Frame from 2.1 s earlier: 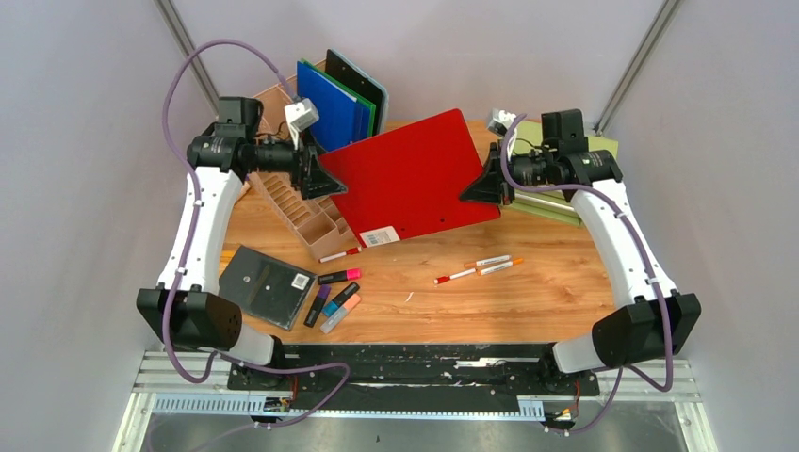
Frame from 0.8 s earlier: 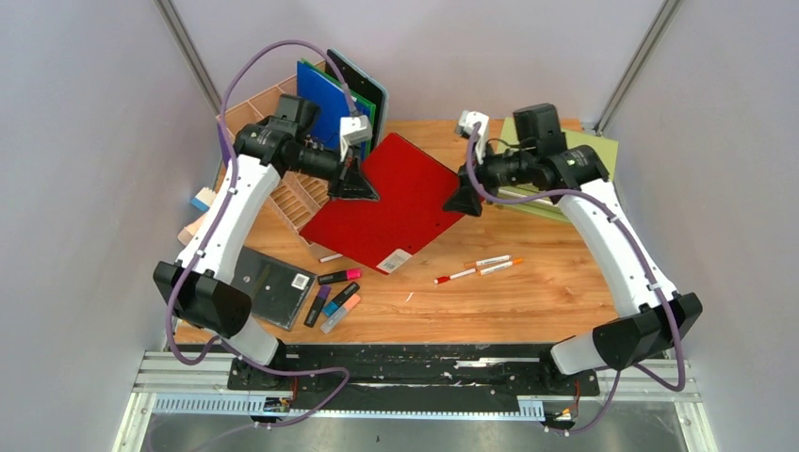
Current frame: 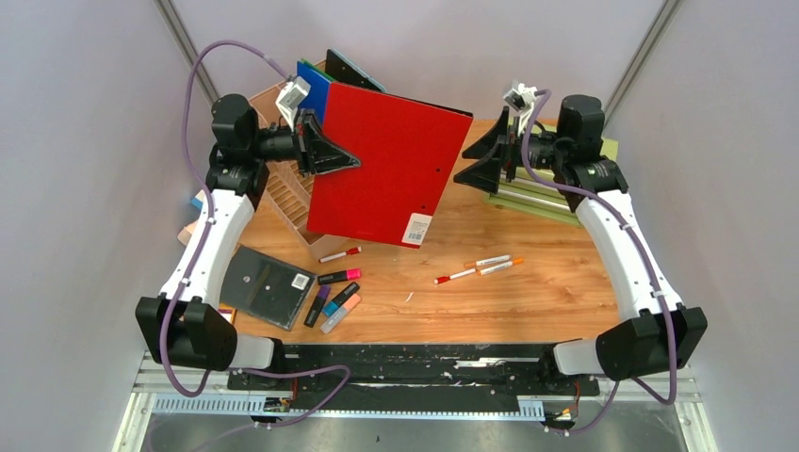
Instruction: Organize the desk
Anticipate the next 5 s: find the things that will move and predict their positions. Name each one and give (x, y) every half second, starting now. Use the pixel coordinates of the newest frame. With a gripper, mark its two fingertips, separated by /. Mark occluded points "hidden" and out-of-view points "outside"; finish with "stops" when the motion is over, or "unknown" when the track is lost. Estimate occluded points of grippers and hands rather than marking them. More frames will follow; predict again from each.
red folder: (387, 167) (389, 175) (382, 126) (336, 110) (319, 114) (305, 119) (298, 121) (297, 127) (299, 141) stops
robot's left gripper: (361, 161)/(361, 161) (365, 167)/(365, 167) (316, 123)/(331, 139) (252, 122)/(284, 128) (214, 125)/(254, 126) (213, 123)/(253, 125) (216, 126)/(255, 128) (217, 127)/(257, 131) (218, 131)/(258, 136) (220, 147)/(260, 157) (227, 209)/(263, 222)
robot's right gripper: (454, 176)/(462, 153) (433, 174)/(433, 169) (421, 136)/(424, 130) (366, 120)/(370, 114) (343, 120)/(349, 115) (327, 131)/(333, 126) (317, 131)/(324, 126) (316, 138)/(323, 134) (311, 149)/(325, 138) (305, 153)/(332, 126) (329, 199)/(344, 165)

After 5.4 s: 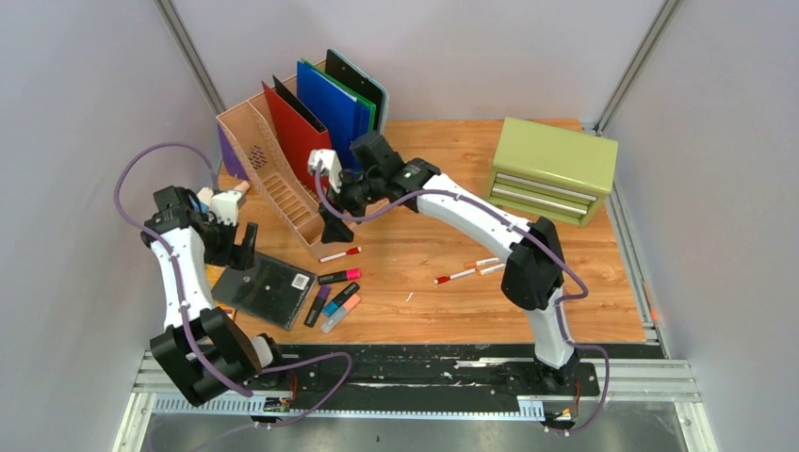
black notebook: (262, 286) (263, 286) (263, 286) (264, 287) (265, 287) (267, 288) (269, 290) (271, 291) (274, 292) stops
robot's left gripper: (220, 258)/(254, 265) (203, 298)/(238, 298) (196, 305)/(231, 303) (207, 301)/(238, 296) (206, 296)/(236, 291) (206, 295)/(237, 291) (215, 291)/(245, 293) (224, 290)/(252, 298) stops
robot's right gripper: (323, 241)/(330, 210) (294, 282)/(298, 250) (283, 274)/(288, 242) (281, 275)/(286, 243) (280, 285)/(282, 251) (278, 289)/(281, 255) (282, 294)/(285, 261) (290, 297)/(294, 264) (289, 293)/(295, 261) (288, 293)/(294, 263) (291, 288)/(297, 269)

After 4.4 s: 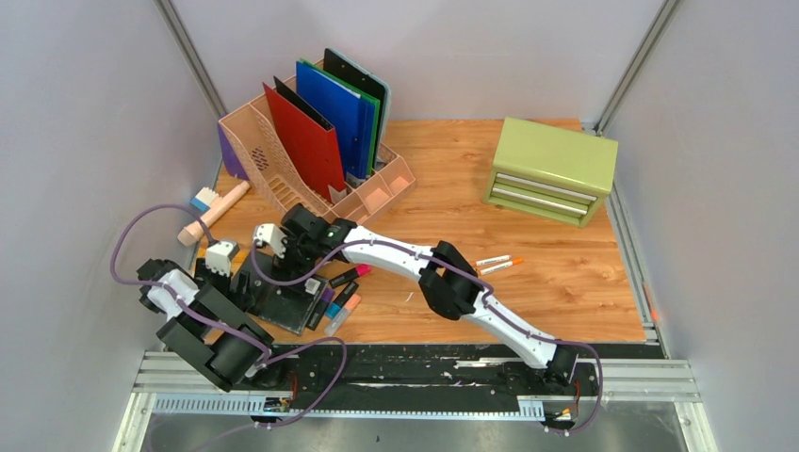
robot's left gripper: (227, 291)/(254, 300) (226, 290)/(255, 297) (227, 288)/(256, 294) (227, 288)/(256, 294) (227, 288)/(256, 294) (230, 285)/(259, 292) (229, 282)/(258, 289) (223, 280)/(254, 288) (218, 290)/(248, 304) (234, 313)/(257, 333) (230, 327)/(252, 345)
robot's right gripper: (288, 293)/(295, 262) (291, 290)/(296, 268) (288, 288)/(292, 274) (280, 286)/(289, 265) (284, 283)/(294, 261) (285, 286)/(293, 270) (283, 284)/(291, 273) stops

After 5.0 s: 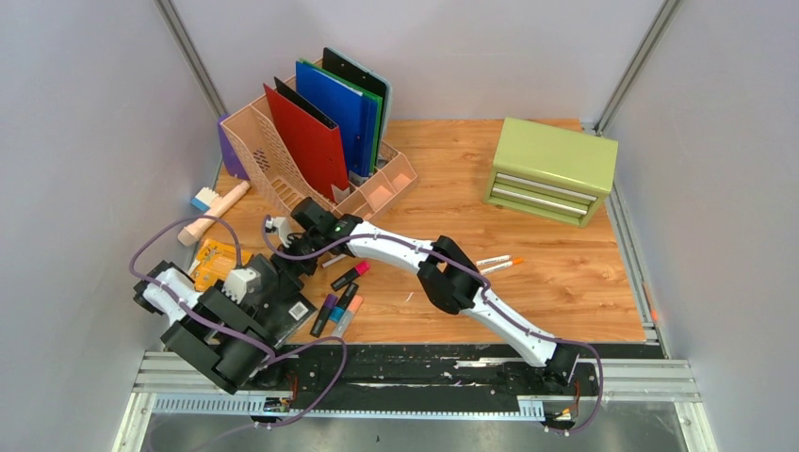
black notebook: (265, 303) (265, 303) (265, 303) (263, 303) (263, 302) (263, 302) (263, 301) (263, 300) (262, 300) (270, 287) (282, 268)
robot's left gripper: (230, 327)/(252, 345) (231, 324)/(254, 340) (231, 319)/(256, 333) (230, 316)/(257, 330) (229, 315)/(257, 329) (229, 315)/(257, 329) (231, 313)/(259, 327) (231, 313)/(259, 327) (232, 313)/(260, 327) (215, 287)/(244, 300) (178, 228)/(212, 242)
robot's right gripper: (281, 296)/(291, 279) (279, 295)/(289, 277) (279, 295)/(289, 279) (277, 294)/(288, 280) (275, 289)/(286, 279) (278, 286)/(286, 279) (283, 284)/(289, 280) (284, 295)/(289, 293) (286, 303)/(291, 302) (280, 292)/(284, 289) (293, 246)/(296, 242)

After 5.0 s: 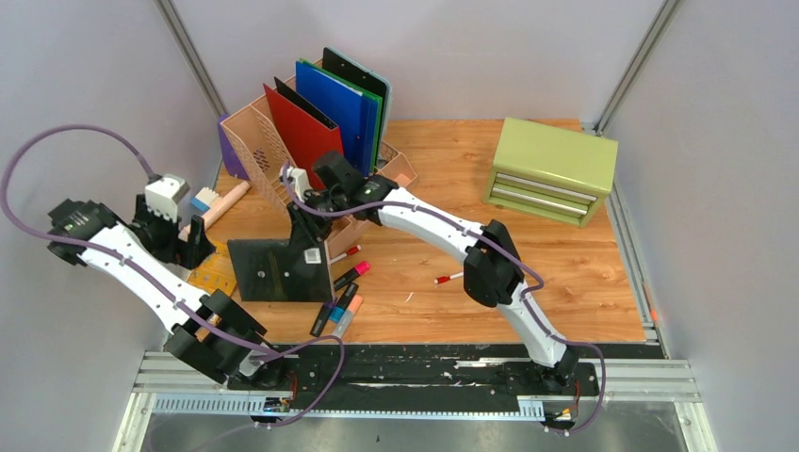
black notebook: (281, 271) (299, 233) (335, 190) (376, 148) (377, 150) (379, 154) (380, 177) (379, 214) (378, 223) (387, 221) (391, 200)
robot's left gripper: (181, 233)/(215, 247) (193, 214)/(224, 228) (246, 190)/(267, 206) (293, 174)/(311, 185) (328, 155)/(340, 161) (338, 152)/(339, 153) (341, 166)/(342, 168) (351, 201)/(352, 205) (352, 208)/(353, 212) (348, 195)/(354, 214) (285, 151)/(314, 171)
robot's right gripper: (291, 249)/(294, 246) (307, 217)/(310, 214) (349, 171)/(353, 169) (401, 125)/(403, 125) (402, 128)/(402, 129) (402, 135)/(402, 136) (406, 163)/(404, 160) (388, 197)/(384, 176) (379, 209)/(379, 203) (385, 207)/(386, 201) (391, 185)/(393, 180)

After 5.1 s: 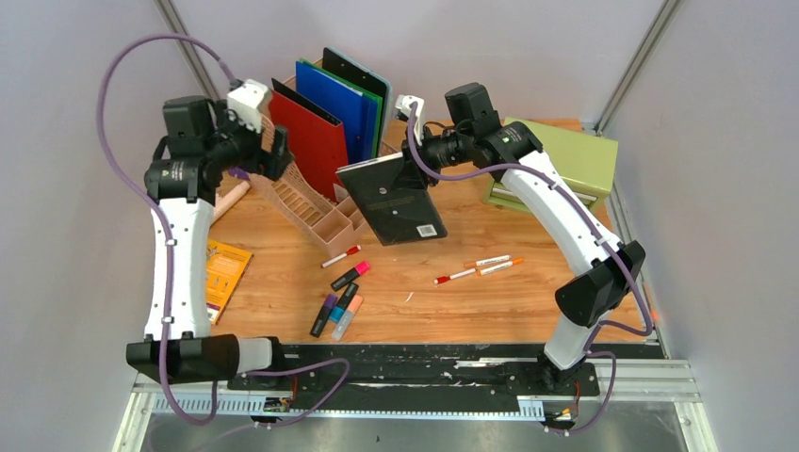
red folder: (308, 141) (308, 141) (308, 141) (310, 141) (310, 141) (311, 142) (313, 143) (321, 146) stops
black notebook: (391, 200) (393, 201) (395, 203) (391, 171) (385, 172) (383, 171) (383, 166) (361, 156) (340, 156) (324, 159) (316, 165)
peach file organizer: (317, 162) (317, 162) (317, 162) (318, 162) (318, 162) (320, 163) (322, 165) (330, 168) stops
red-capped white marker: (341, 256) (341, 256) (341, 256) (341, 256) (342, 256) (343, 257) (346, 260) (354, 261) stops
robot's left gripper: (258, 140)/(293, 156) (207, 116)/(246, 120) (227, 134)/(258, 134) (253, 162)/(277, 157) (223, 151)/(259, 146) (213, 119)/(250, 118) (237, 130)/(266, 129) (253, 147)/(279, 143) (255, 152)/(283, 147) (249, 146)/(279, 141) (229, 135)/(262, 130)
robot's right gripper: (391, 185)/(393, 179) (391, 187)/(393, 181) (394, 190)/(396, 184) (391, 156)/(395, 150) (384, 158)/(387, 153) (383, 158)/(386, 153) (384, 152)/(387, 147) (367, 128)/(371, 123) (336, 142)/(340, 137) (329, 141)/(333, 136) (315, 155)/(319, 150)

